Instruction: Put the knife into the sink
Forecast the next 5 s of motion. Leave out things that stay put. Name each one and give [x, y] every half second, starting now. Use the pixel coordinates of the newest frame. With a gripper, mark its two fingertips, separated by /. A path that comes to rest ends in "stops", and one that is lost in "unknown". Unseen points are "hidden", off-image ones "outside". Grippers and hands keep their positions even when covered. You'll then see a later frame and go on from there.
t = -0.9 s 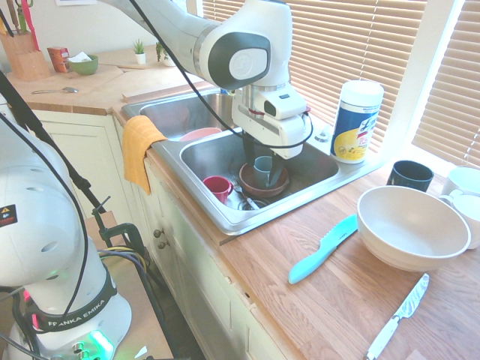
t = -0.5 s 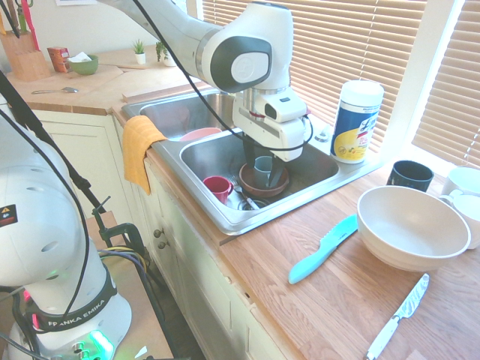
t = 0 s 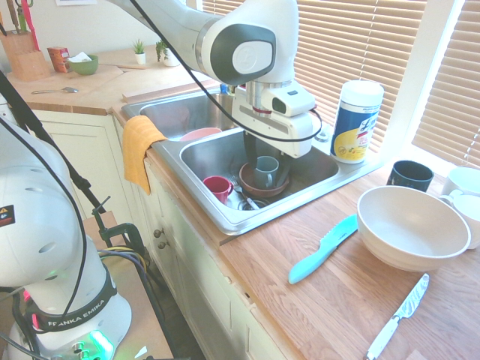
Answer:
turquoise plastic knife: [323, 249] [323, 249] [323, 249] [323, 249] [323, 249] [323, 249] [321, 248] [319, 246] [319, 241] [317, 222] [300, 181]
gripper: [280, 183]/[256, 167] [304, 229]/[271, 212] [320, 255]/[285, 235] [335, 267]/[299, 246] [337, 263]/[303, 242] [338, 262]/[303, 241] [328, 254]/[307, 241] [324, 251]/[314, 244] [318, 244]/[313, 241] [318, 221]/[312, 218] [303, 184]/[298, 181]

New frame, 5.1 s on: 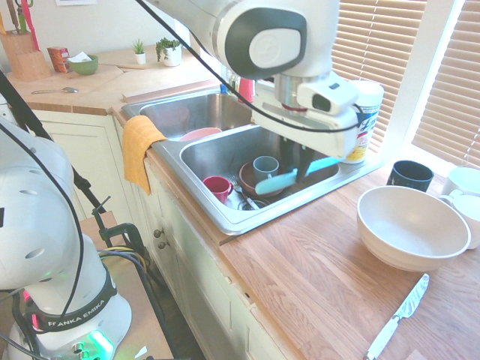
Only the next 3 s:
turquoise plastic knife: [298, 175] [263, 149] [263, 174] [267, 193] hidden hidden hidden
gripper: [297, 175]/[291, 172] [259, 148]/[256, 146] [257, 178]/[254, 176] [265, 200]/[262, 198] [261, 206]/[259, 203] [264, 207]/[261, 204] [268, 207]/[261, 199]

